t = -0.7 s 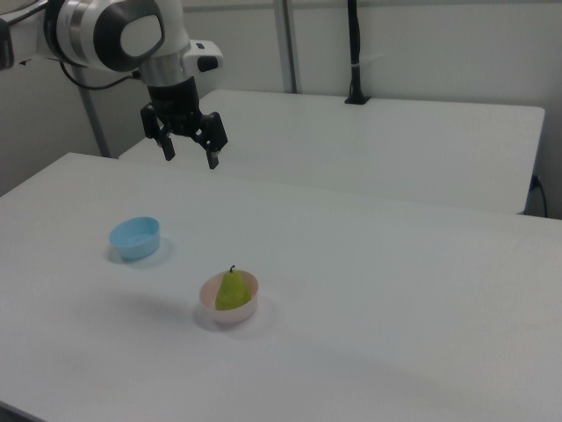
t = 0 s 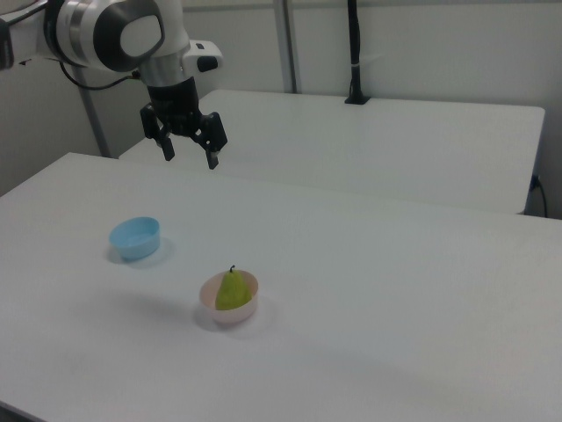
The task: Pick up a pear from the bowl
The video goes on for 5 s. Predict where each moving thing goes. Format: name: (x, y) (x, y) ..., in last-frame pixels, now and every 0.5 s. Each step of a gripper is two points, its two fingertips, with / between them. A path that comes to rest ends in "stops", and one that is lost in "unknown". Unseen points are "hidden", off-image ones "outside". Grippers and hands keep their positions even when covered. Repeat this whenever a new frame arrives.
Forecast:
green pear: (233, 293) (233, 293) (233, 293) (233, 293) (233, 293) (233, 293) (232, 286) (232, 277) (231, 268) (221, 224) (241, 206)
gripper: (213, 166)/(173, 159) (214, 170)/(172, 165) (234, 189)/(187, 192) (244, 226)/(197, 227) (247, 263)/(202, 264) (247, 276)/(212, 277) (246, 287)/(219, 289) (244, 287)/(221, 289) (243, 263)/(219, 265) (229, 208)/(204, 210) (246, 194)/(221, 197)

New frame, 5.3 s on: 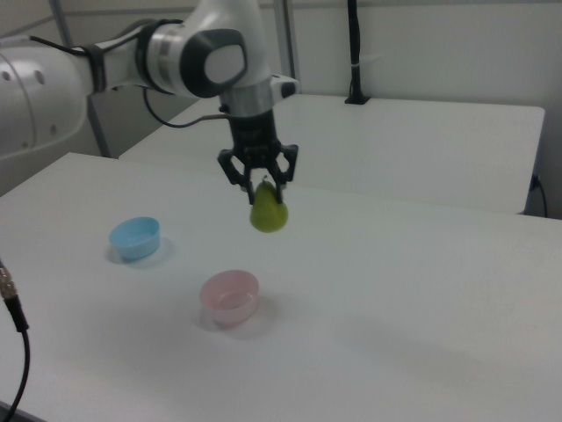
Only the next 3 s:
green pear: (268, 207) (337, 258) (366, 283) (371, 293) (376, 302) stops
gripper: (281, 201)/(256, 202) (359, 248)/(334, 247) (387, 294)/(362, 292) (395, 294)/(359, 291) (368, 216)/(321, 216) (242, 148)/(199, 142) (189, 148)/(147, 139)

